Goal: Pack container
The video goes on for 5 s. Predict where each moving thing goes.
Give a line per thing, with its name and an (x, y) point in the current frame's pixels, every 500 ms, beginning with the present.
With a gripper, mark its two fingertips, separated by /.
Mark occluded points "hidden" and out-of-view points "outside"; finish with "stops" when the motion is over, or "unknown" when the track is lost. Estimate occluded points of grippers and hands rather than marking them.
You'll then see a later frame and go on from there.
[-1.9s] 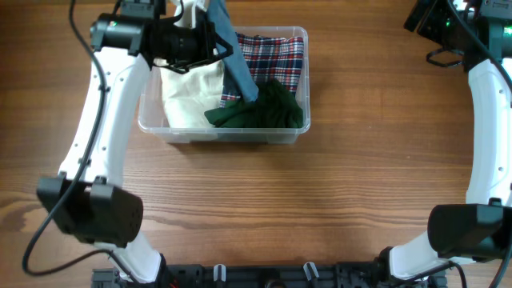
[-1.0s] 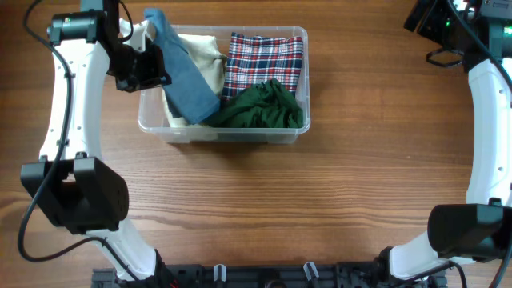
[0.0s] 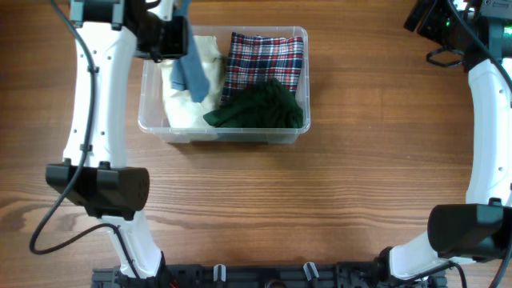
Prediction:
folded blue denim cloth: (188, 53) (239, 64) (237, 63) (236, 67) (230, 69) (208, 72) (200, 74) (196, 77) (193, 79) stops
robot's left gripper: (185, 51)/(186, 51) (237, 70)/(238, 70) (229, 71)/(230, 71) (229, 83)/(230, 84) (221, 76)/(222, 76) (185, 76)/(186, 76) (166, 84)/(176, 83) (158, 74)/(173, 74) (191, 37)/(194, 38) (180, 66)/(180, 66) (171, 76)/(171, 76)

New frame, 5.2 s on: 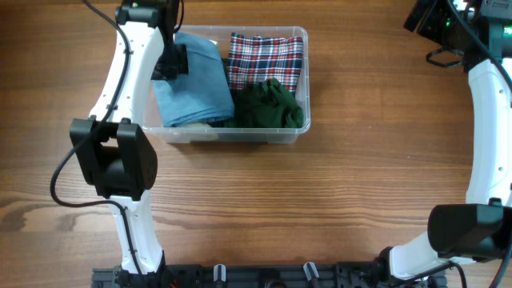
folded blue denim cloth: (193, 79) (191, 77) (190, 76) (191, 77) (191, 78) (191, 78) (171, 70) (165, 69) (161, 68) stops
clear plastic bin: (224, 83) (224, 81) (223, 80) (223, 80) (223, 80) (223, 80) (203, 84) (196, 86) stops
plaid cloth: (264, 65) (264, 64) (264, 63) (264, 63) (264, 63) (264, 63) (244, 75) (241, 77) stops
dark green cloth: (261, 107) (259, 107) (257, 106) (257, 106) (257, 106) (257, 106) (225, 120) (221, 122) stops
cream cloth: (193, 83) (192, 81) (192, 80) (192, 80) (192, 80) (192, 80) (174, 74) hidden hidden hidden hidden
robot's left gripper: (169, 78)/(169, 78) (171, 75)/(171, 75) (172, 77)/(172, 77) (175, 81)/(175, 81) (190, 93)/(191, 93) (185, 103)/(188, 103) (154, 102)/(154, 102) (163, 100)/(164, 100) (192, 82)/(202, 83) (239, 93)/(243, 94) (254, 92)/(254, 92)

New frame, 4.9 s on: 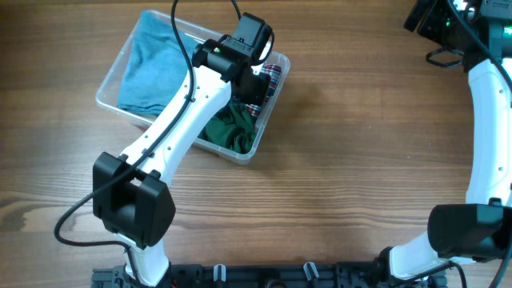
clear plastic bin: (194, 86) (194, 86) (194, 86) (194, 86) (197, 82) (197, 78) (197, 74) stops
plaid cloth: (240, 78) (240, 78) (240, 78) (240, 77) (242, 69) (241, 63) (239, 56) stops
dark green cloth: (220, 123) (220, 123) (220, 123) (222, 122) (229, 114) (233, 106) (236, 98) (238, 94) stops
robot's left gripper: (252, 91)/(252, 91) (260, 92)/(260, 92) (270, 85)/(270, 85) (277, 71)/(277, 71) (278, 51)/(278, 51) (264, 29)/(264, 29) (254, 24)/(255, 25) outside/(261, 5) (179, 69)/(228, 79) (144, 103)/(198, 102) (101, 89)/(153, 87)

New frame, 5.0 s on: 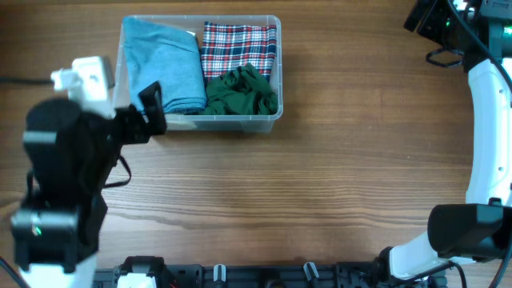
robot's left gripper: (103, 88)/(156, 86) (110, 128)/(160, 133) (126, 146)/(172, 151) (133, 152)/(176, 156) stops
robot's right gripper: (414, 11)/(457, 29) (414, 11)/(457, 29) (414, 11)/(457, 29) (414, 11)/(457, 29) (414, 11)/(457, 29) (414, 11)/(457, 29) (415, 12)/(458, 31) (421, 68)/(467, 88) (399, 123)/(441, 134) (380, 133)/(425, 133) (375, 139)/(420, 136)

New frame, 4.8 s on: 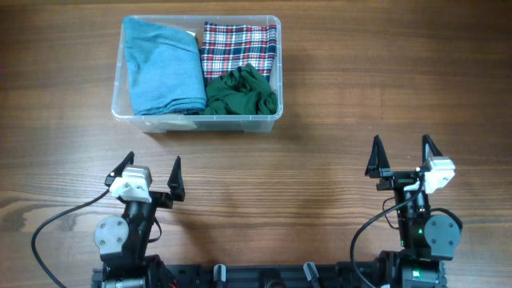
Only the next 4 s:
robot's right gripper: (378, 137)/(423, 135) (368, 143)/(411, 139) (368, 147)/(411, 145) stops

